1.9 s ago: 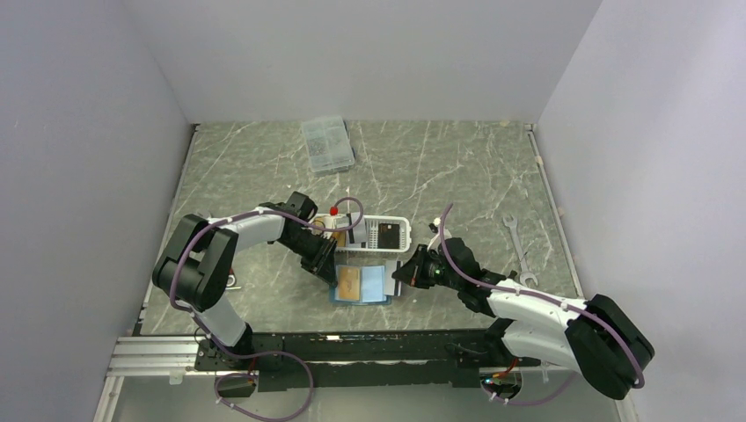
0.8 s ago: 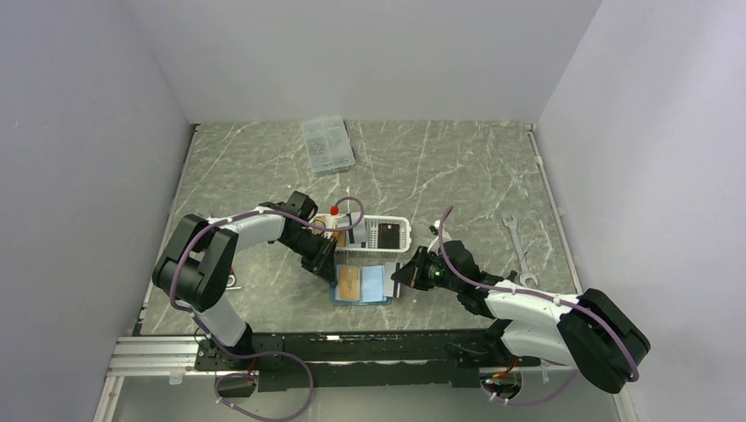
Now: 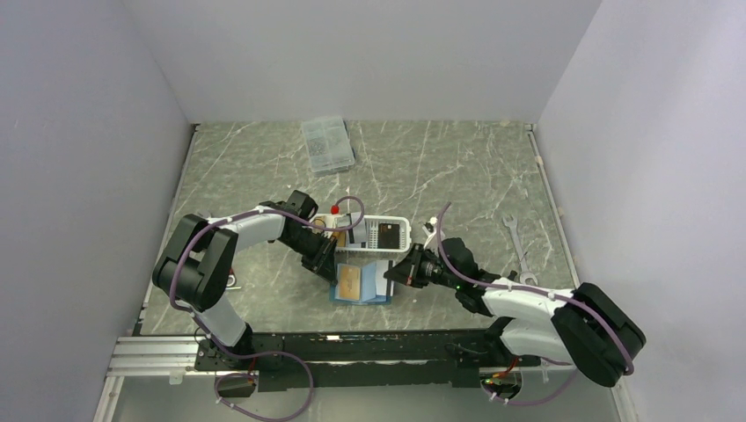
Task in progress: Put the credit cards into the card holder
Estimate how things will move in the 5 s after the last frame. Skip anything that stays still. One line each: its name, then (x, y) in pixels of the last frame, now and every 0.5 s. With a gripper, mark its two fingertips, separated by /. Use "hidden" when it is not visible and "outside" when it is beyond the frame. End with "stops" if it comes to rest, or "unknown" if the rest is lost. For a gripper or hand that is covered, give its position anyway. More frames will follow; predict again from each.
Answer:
silver card with black stripe: (385, 277) (376, 276) (368, 275) (365, 281) (368, 286) (369, 289) (368, 290) (368, 286) (365, 288) (369, 290) (370, 292)
robot's left gripper: (336, 282)/(337, 283) (336, 280)/(338, 281) (335, 278)/(338, 279) (336, 275)/(338, 276) (334, 280)/(337, 283) (335, 283)/(338, 286) (334, 283)/(336, 285) (332, 281)/(334, 282) (321, 272)/(337, 281) (326, 279)/(343, 286) (333, 277)/(349, 284)
robot's right gripper: (385, 274)/(385, 274) (374, 272)/(374, 272) (366, 271)/(366, 271) (364, 279)/(364, 279) (365, 280)/(365, 280) (370, 286)/(370, 286) (367, 287)/(367, 287) (368, 283)/(368, 283) (363, 284)/(363, 284) (369, 287)/(369, 287) (369, 287)/(369, 287)

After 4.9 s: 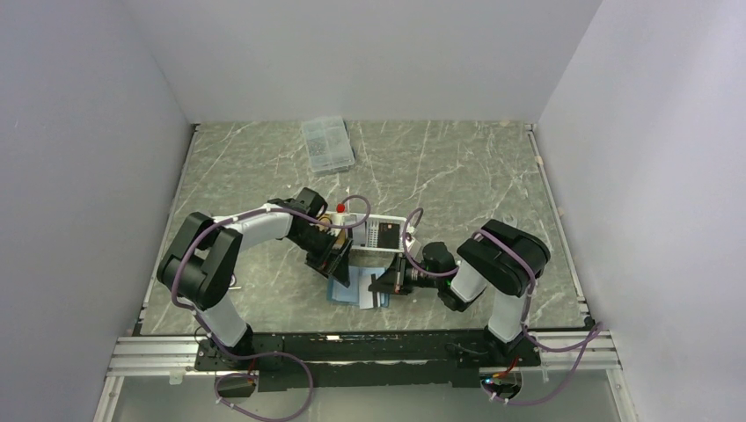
blue card holder: (359, 287) (364, 290) (367, 292) (368, 293) (369, 295) (369, 297) (369, 298) (369, 286) stops
silver card with black stripe: (369, 291) (374, 294) (375, 291) (377, 289) (379, 289) (378, 289) (378, 289) (378, 277) (378, 271) (380, 278) (379, 280)
robot's left gripper: (332, 277)/(349, 284) (338, 281)/(344, 285) (340, 284)/(346, 288) (342, 285)/(348, 289) (344, 289)/(350, 292) (344, 289)/(349, 292) (344, 289)/(349, 291) (343, 284)/(344, 284) (346, 272)/(346, 272) stops
robot's right gripper: (369, 287)/(369, 287) (374, 292)/(374, 292) (376, 286)/(376, 286) (378, 284)/(378, 284) (378, 277)/(378, 277) (377, 283)/(377, 283) (378, 285)/(378, 285) (377, 280)/(377, 280) (379, 269)/(379, 269) stops

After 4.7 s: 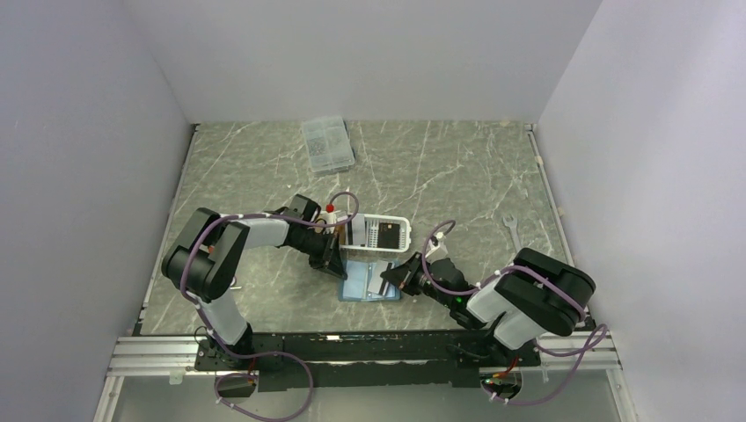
silver card with black stripe: (380, 279) (378, 280) (376, 282) (373, 283) (370, 282) (367, 282) (366, 282) (364, 282) (360, 281) (355, 282) (352, 286)
robot's right gripper: (382, 273)/(382, 273) (381, 272)/(381, 273) (376, 274)/(376, 274) (374, 280)/(374, 280) (369, 280)/(369, 280) (365, 279)/(365, 279) (361, 278)/(369, 281) (367, 277)/(377, 280) (357, 278)/(368, 279) (352, 283)/(364, 282) (358, 289)/(364, 288)

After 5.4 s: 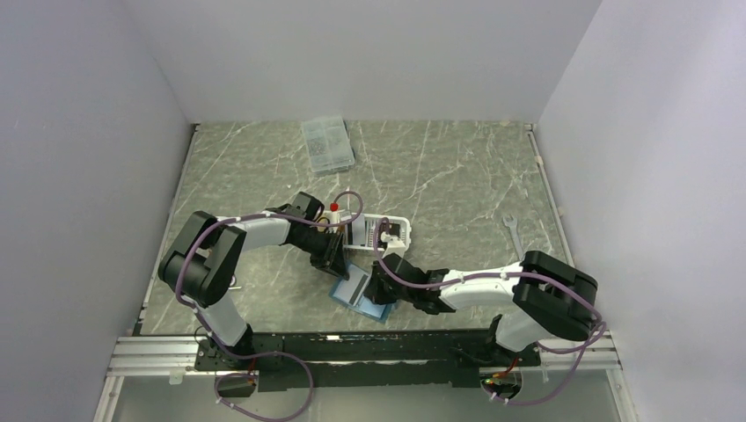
robot's left gripper: (346, 277)/(348, 277) (346, 277)/(349, 277) (343, 269)/(360, 272) (340, 263)/(354, 268) (314, 186)/(332, 201) (276, 180)/(305, 189) (288, 178)/(315, 190) (295, 183)/(319, 194) (296, 188)/(320, 199) stops
robot's right gripper: (365, 292)/(365, 292) (360, 291)/(361, 291) (367, 292)/(371, 292) (378, 266)/(387, 266) (363, 214)/(380, 216) (361, 229)/(379, 230) (358, 230)/(375, 231) (361, 225)/(364, 225) (366, 228)/(382, 229) (374, 227)/(393, 226) (380, 234)/(396, 234)

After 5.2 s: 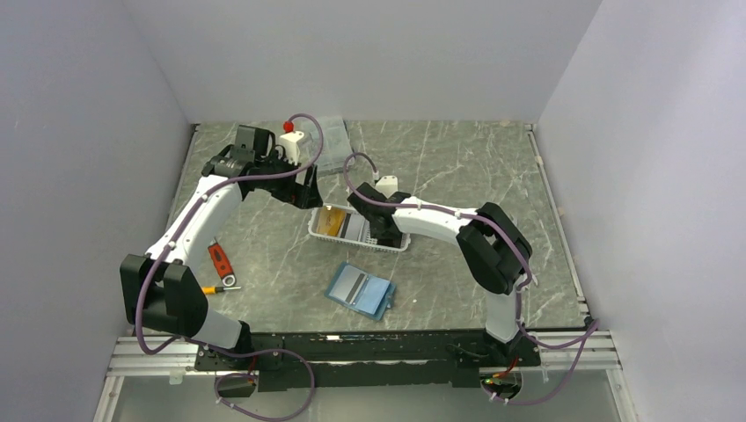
robot's left gripper: (299, 192)/(322, 203) (313, 200)/(334, 211) (320, 205)/(340, 216) (320, 205)/(341, 216) (321, 206)/(341, 217) (321, 206)/(341, 217) (321, 206)/(341, 218) (336, 218)/(355, 232) (364, 233)/(379, 240) (375, 226)/(391, 232) (361, 222)/(383, 235)
robot's right gripper: (382, 233)/(392, 232) (378, 231)/(397, 232) (384, 234)/(405, 237) (386, 234)/(405, 238) (389, 232)/(409, 236) (390, 229)/(407, 233) (394, 229)/(405, 231) (394, 229)/(409, 232) (402, 231)/(414, 235) stops

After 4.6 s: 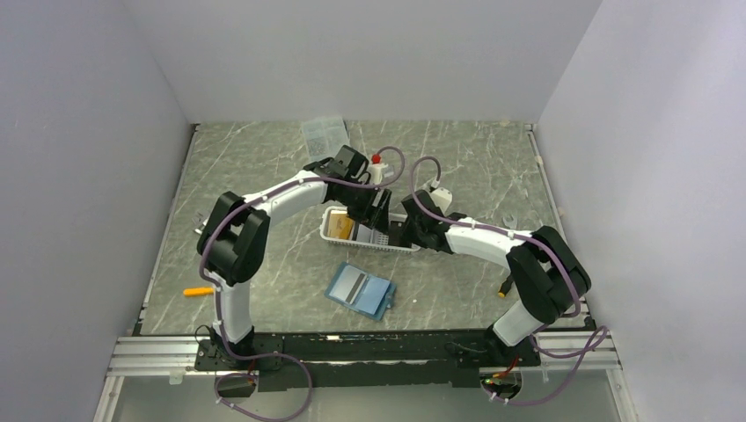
robot's left gripper: (374, 227)/(389, 233) (356, 215)/(378, 231) (331, 187)/(356, 208) (317, 188)/(342, 204) (319, 189)/(342, 203) (320, 190)/(343, 204) (312, 186)/(335, 199) (306, 183)/(329, 195) (307, 183)/(329, 194) (311, 185)/(332, 195) (315, 191)/(334, 200)
robot's right gripper: (405, 232)/(414, 236) (407, 233)/(411, 235) (399, 230)/(414, 237) (385, 230)/(404, 233) (389, 231)/(407, 234) (386, 229)/(404, 230) (387, 230)/(404, 231) (388, 231)/(405, 232) (397, 233)/(400, 234) stops

